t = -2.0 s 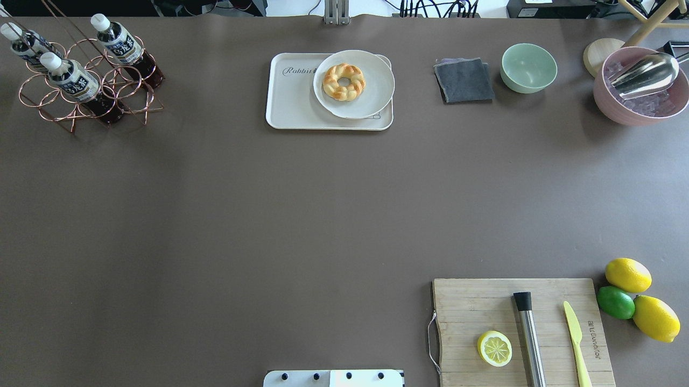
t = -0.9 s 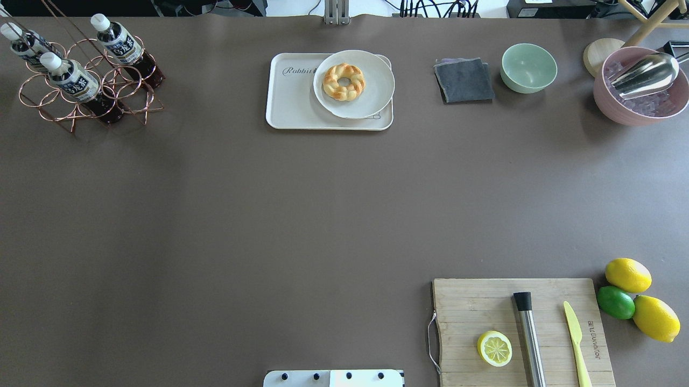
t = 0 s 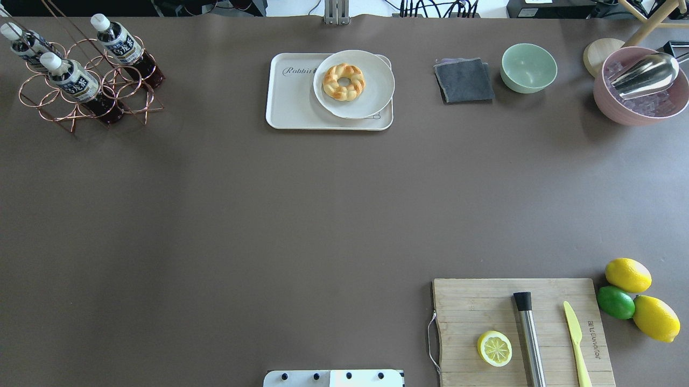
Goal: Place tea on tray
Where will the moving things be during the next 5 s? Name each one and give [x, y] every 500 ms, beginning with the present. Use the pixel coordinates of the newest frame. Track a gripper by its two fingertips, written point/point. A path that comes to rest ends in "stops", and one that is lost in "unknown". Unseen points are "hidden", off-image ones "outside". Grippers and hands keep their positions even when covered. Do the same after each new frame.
robot's left gripper: outside outside outside outside outside/[13, 97] outside/[44, 87] [37, 69]/[80, 77] [34, 67]/[78, 75] [31, 66]/[73, 73] [25, 60]/[68, 69] [25, 60]/[67, 69]

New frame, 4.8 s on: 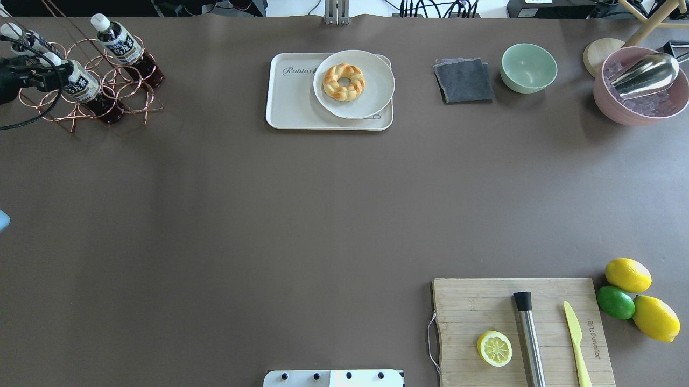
tea bottle with white cap: [84, 90] [84, 90] [84, 90] [83, 89] [80, 85] [77, 82] [62, 72] [35, 56] [33, 53] [152, 83] [231, 118]
robot's left gripper: [25, 60]/[67, 69] [27, 59]/[68, 67] [28, 58]/[69, 64] [30, 59]/[70, 65] [46, 58]/[63, 61] [43, 54]/[59, 57] [24, 39]/[40, 41] outside outside [84, 25]/[100, 31] [263, 128]/[277, 138]

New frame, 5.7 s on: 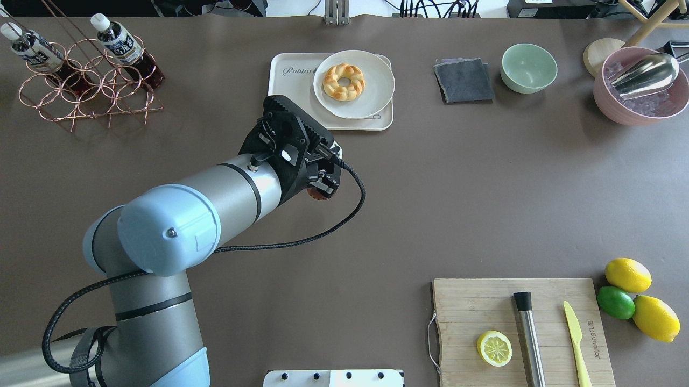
robot's left gripper: [321, 142]/[335, 154] [318, 137]/[332, 148] [326, 143]/[339, 153] [325, 144]/[338, 154] [323, 146]/[336, 157] [311, 139]/[341, 168] [274, 115]/[305, 145] [109, 77]/[139, 95] outside outside outside

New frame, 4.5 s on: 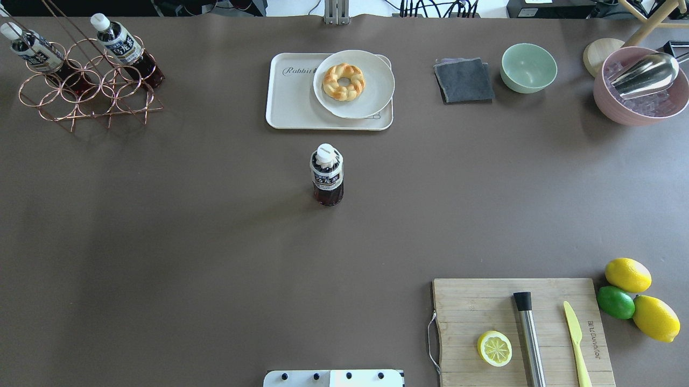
robot's right gripper: outside outside outside outside [657, 116]/outside [517, 109]/[557, 98] [392, 132]/[431, 114] [327, 174]/[368, 149] [295, 197]/[338, 172] [302, 174]/[346, 154] [307, 164]/[351, 145]

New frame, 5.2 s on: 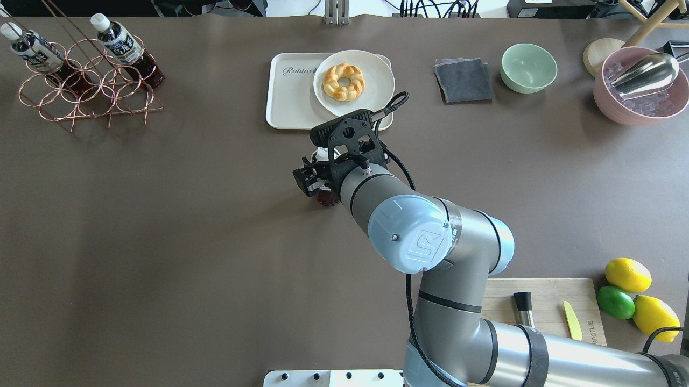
tea bottle with white cap: [327, 175] [327, 175] [327, 175] [327, 175] [327, 174] [325, 172] [312, 146] [294, 111] [275, 72] [280, 59] [285, 58]
robot's right gripper: [305, 162]/[348, 144] [303, 161]/[342, 145] [304, 163]/[342, 147] [303, 164]/[341, 148] [305, 163]/[339, 148] [312, 155]/[328, 148] [310, 140]/[326, 133] [283, 81]/[302, 76] [250, 32]/[267, 29] [262, 24]/[277, 22] [268, 26]/[283, 24]

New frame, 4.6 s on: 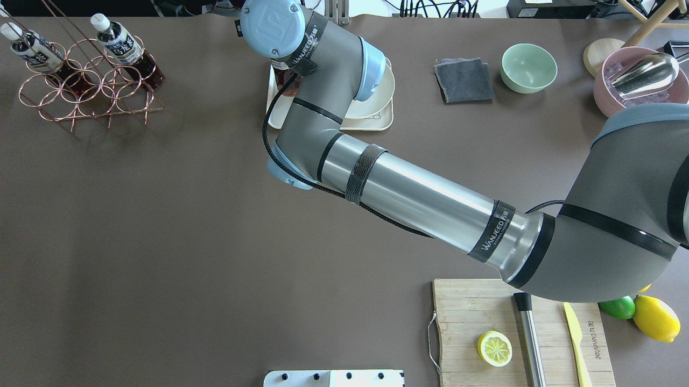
robot's right gripper: [265, 25]/[281, 23] [268, 26]/[283, 24] [267, 31]/[282, 29] [267, 33]/[282, 30] [250, 30]/[293, 23] [244, 14]/[291, 9] [336, 45]/[386, 41] [495, 70]/[545, 69] [646, 125]/outside outside outside

